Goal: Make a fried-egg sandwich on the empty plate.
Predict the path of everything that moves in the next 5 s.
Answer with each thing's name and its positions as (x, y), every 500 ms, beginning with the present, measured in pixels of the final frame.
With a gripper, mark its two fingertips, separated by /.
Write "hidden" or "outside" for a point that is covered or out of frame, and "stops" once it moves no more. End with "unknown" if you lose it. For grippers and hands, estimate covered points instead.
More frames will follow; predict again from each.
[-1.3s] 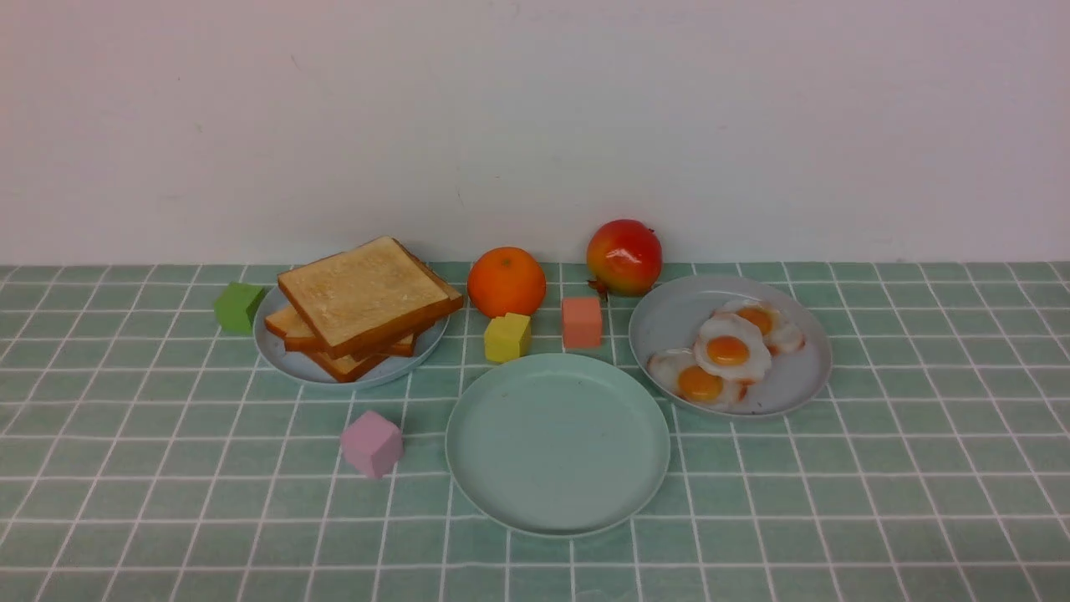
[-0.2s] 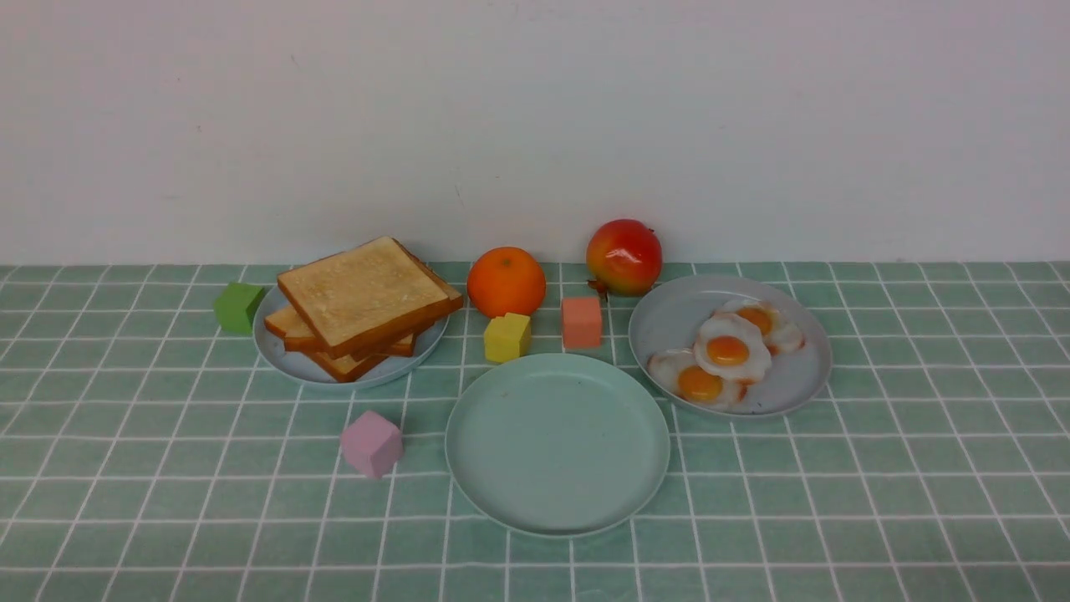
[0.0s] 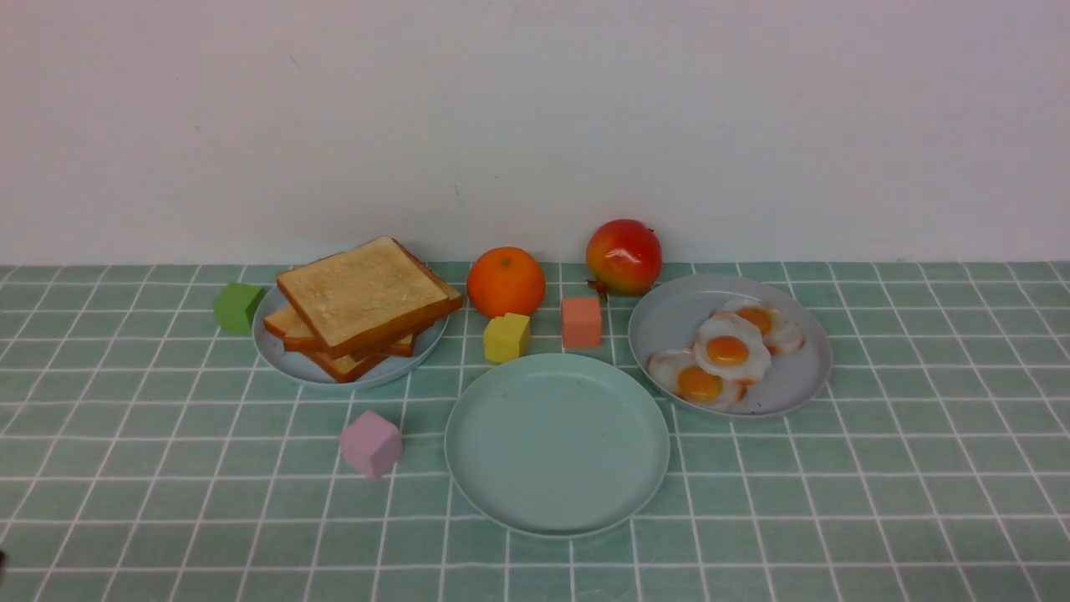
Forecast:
toast slice: (369, 294) (369, 294) (369, 294) (369, 294) (369, 294) (369, 294) (368, 293) (449, 278) (568, 433) (560, 433) (557, 446)
robot's left gripper: outside outside (144, 432)/(186, 429) (380, 337)/(380, 337) (347, 310)/(354, 315) (356, 306)/(389, 338) (368, 318)/(378, 328) (412, 263)/(416, 267) (580, 455)/(582, 460) (566, 440)/(580, 469) (545, 279)/(580, 307)
robot's right gripper: outside outside outside outside outside outside outside outside outside outside (1032, 404)/(1055, 397)

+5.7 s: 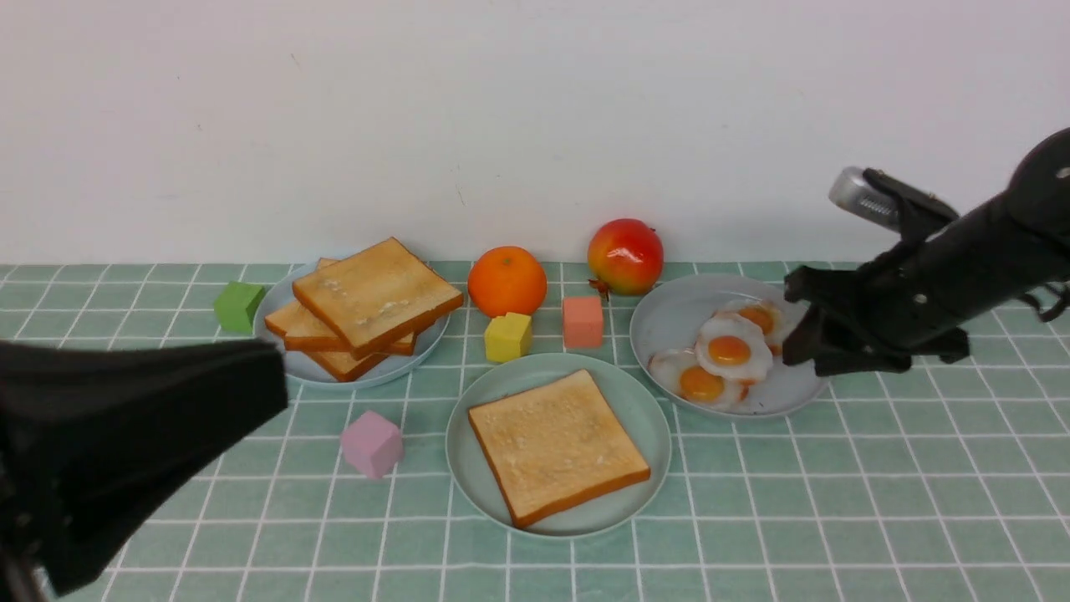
fried egg: (731, 348) (731, 348) (729, 346) (735, 332) (740, 318) (672, 340) (568, 395) (534, 427) (541, 439) (547, 448) (547, 448)
robot's left gripper: (277, 373)/(277, 373) (257, 370)/(257, 370) (258, 370)/(258, 370) (263, 375)/(263, 375) (263, 375)/(263, 376) (245, 423)/(245, 424) (230, 422)/(231, 424) (227, 435)/(230, 439) (244, 492)/(248, 496) (348, 377)/(348, 377) (356, 309)/(372, 320)
robot's right gripper: (785, 354)/(814, 363) (753, 337)/(785, 356) (736, 345)/(766, 366) (741, 350)/(758, 362) (764, 325)/(769, 329) (752, 252)/(755, 255) (571, 390)/(575, 392) (561, 418)/(570, 423) (657, 348)/(688, 358) (899, 285)/(901, 284) (996, 300)/(998, 298)

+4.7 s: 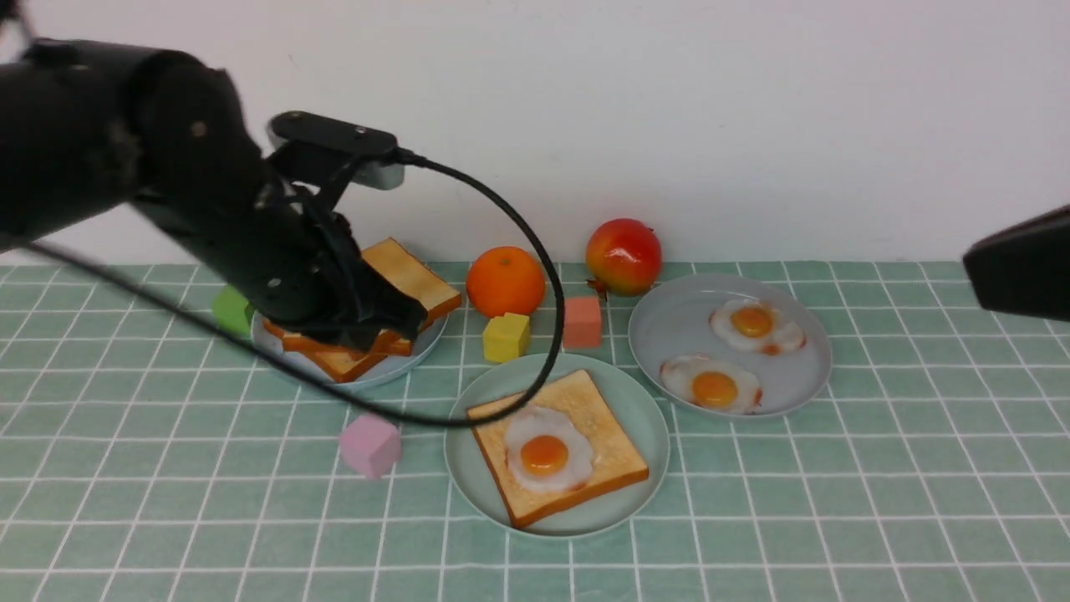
toast slice: (374, 298) (374, 298) (374, 298) (425, 310) (500, 329) (557, 376) (559, 425) (558, 435) stops
robot's left gripper: (365, 334)/(365, 334) (341, 315)/(375, 343) (351, 318)/(385, 355) (358, 330)/(373, 348) (343, 274)/(357, 288) (529, 450)/(539, 473) (535, 460)/(544, 482) (529, 471)/(537, 493) (518, 427)/(543, 495) (437, 231)/(462, 246) (185, 552)/(185, 552)
robot's right gripper: (984, 274)/(985, 273) (976, 356)/(979, 353) (966, 362)/(970, 359) (965, 363)/(969, 360) (996, 355)/(1000, 351) outside outside outside outside outside outside

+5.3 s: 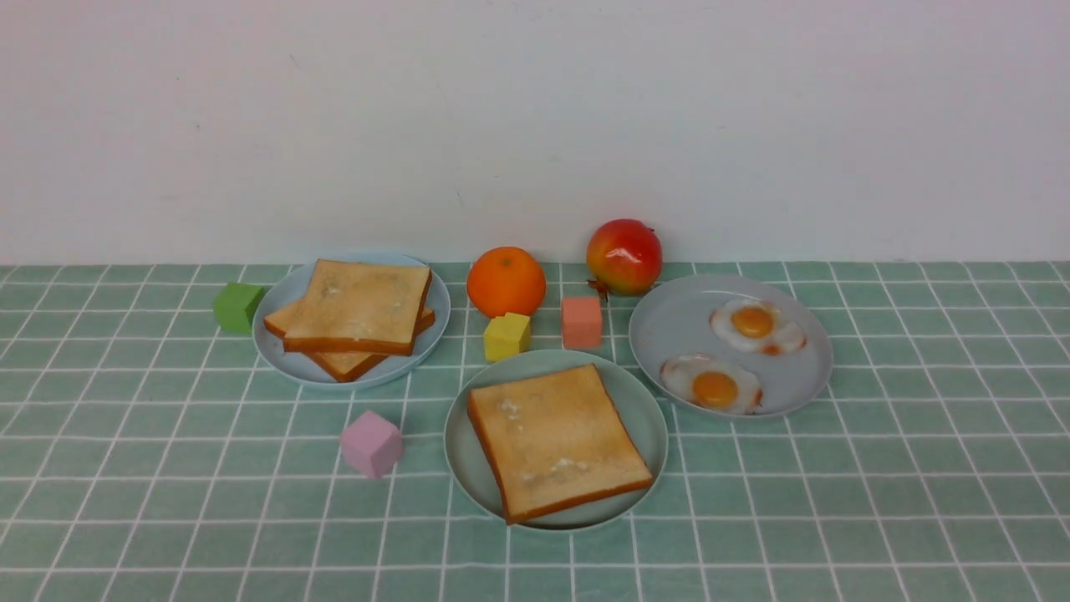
robot's left gripper: outside outside outside outside outside outside (72, 565)/(72, 565) outside outside stops

